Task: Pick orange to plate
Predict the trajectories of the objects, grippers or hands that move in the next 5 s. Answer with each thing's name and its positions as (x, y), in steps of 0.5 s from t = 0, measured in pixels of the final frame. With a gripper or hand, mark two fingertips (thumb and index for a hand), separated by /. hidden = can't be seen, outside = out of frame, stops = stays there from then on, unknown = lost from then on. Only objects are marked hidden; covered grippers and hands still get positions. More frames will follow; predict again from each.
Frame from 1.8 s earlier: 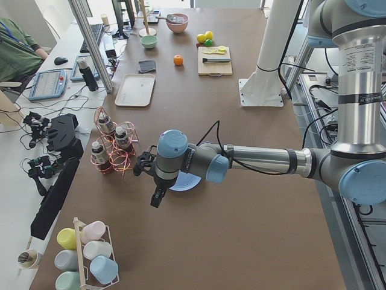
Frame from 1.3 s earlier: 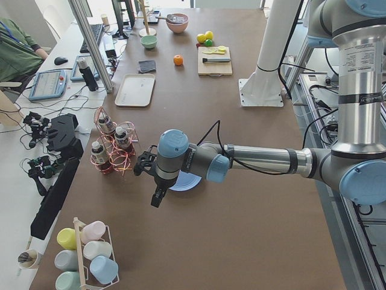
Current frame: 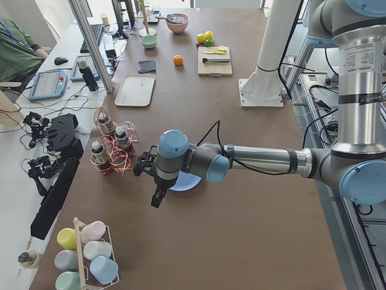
person's hand: outside outside outside (8, 23)/(6, 24) (7, 16)/(5, 15) (6, 10)/(4, 5) (10, 9)/(8, 4) (14, 8)/(12, 3) (16, 7)/(14, 2) (15, 8)/(13, 2) (13, 9)/(11, 3)
robot's left gripper: (157, 204)/(167, 185) (157, 205)/(167, 185) (157, 204)/(167, 185) (156, 198)/(166, 179) (154, 196)/(165, 177) (155, 198)/(165, 178) (157, 195)/(167, 176) (157, 195)/(167, 175) (155, 193)/(164, 173) (156, 189)/(163, 170) (163, 195)/(169, 177)
robot's right gripper: (184, 4)/outside (184, 4)/outside (184, 4)/outside (184, 4)/outside (184, 4)/outside (184, 4)/outside (184, 4)/outside (183, 3)/outside (181, 5)/(182, 1) (176, 15)/(178, 11) (174, 21)/(176, 17)

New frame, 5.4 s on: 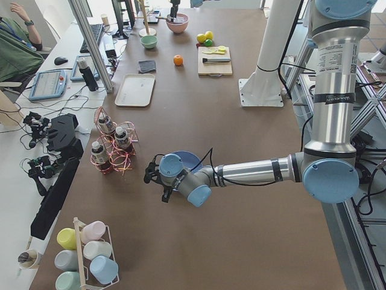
blue plate: (182, 171) (182, 171) (182, 171) (182, 170) (183, 168) (184, 162) (179, 143) (181, 124) (184, 104) (187, 85) (188, 86)
robot's left gripper: (167, 197)/(173, 180) (172, 197)/(178, 180) (176, 196)/(182, 180) (178, 197)/(183, 182) (181, 192)/(182, 189) (178, 183)/(179, 182) (172, 163)/(172, 162) (173, 135)/(173, 134) (180, 112)/(180, 111) (189, 97)/(189, 97) (190, 98)/(190, 97)
robot's right gripper: (173, 24)/(175, 20) (171, 26)/(174, 22) (171, 26)/(174, 22) (171, 26)/(173, 22) (171, 26)/(173, 22) (171, 26)/(173, 22) (170, 26)/(173, 22) (168, 34)/(171, 30) (169, 42)/(172, 38) (171, 48)/(174, 43) (173, 51)/(176, 46)

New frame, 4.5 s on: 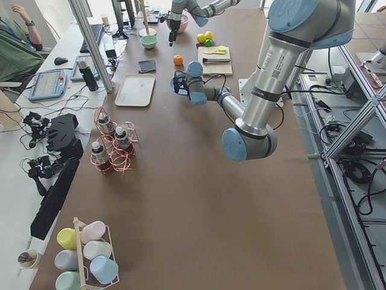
orange: (178, 60) (178, 60) (178, 60) (178, 60) (178, 60) (177, 60) (174, 58) (174, 60) (180, 69) (186, 78) (190, 84)
person's hand: (13, 10)/(11, 5) (16, 11)/(14, 6) (19, 12)/(17, 7) (18, 10)/(16, 3) (19, 11)/(16, 6) (19, 11)/(17, 7) (20, 10)/(18, 5) stops
robot's left gripper: (189, 97)/(189, 97) (190, 98)/(190, 97) (188, 99)/(187, 90) (182, 98)/(180, 85) (181, 98)/(179, 85) (181, 99)/(179, 85) (181, 98)/(180, 85) (174, 103)/(173, 89) (167, 116)/(168, 101) (168, 128)/(169, 113) (167, 132)/(169, 117)
robot's right gripper: (171, 48)/(174, 43) (173, 51)/(176, 46) (174, 53)/(177, 48) (176, 57)/(179, 51) (178, 62)/(180, 55) (177, 65)/(179, 58) (174, 63)/(176, 58) (172, 62)/(174, 57) (179, 72)/(181, 67) (188, 83)/(189, 77) (189, 90)/(190, 83)

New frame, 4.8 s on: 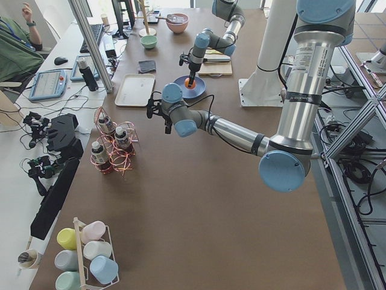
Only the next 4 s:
person's hand: (24, 10)/(23, 4) (18, 11)/(17, 5) (12, 12)/(11, 7) (7, 13)/(5, 8) (5, 13)/(3, 8) (3, 14)/(2, 9) stops
robot's left gripper: (167, 131)/(169, 116) (167, 134)/(169, 118) (167, 134)/(169, 118) (164, 141)/(167, 125) (156, 172)/(163, 153) (160, 202)/(167, 179) (165, 199)/(172, 178) (165, 186)/(174, 166) (167, 195)/(176, 176)
robot's right gripper: (189, 88)/(190, 82) (189, 91)/(190, 84) (186, 84)/(188, 76) (183, 62)/(185, 55) (180, 39)/(181, 33) (183, 17)/(182, 11) (193, 1)/outside outside outside

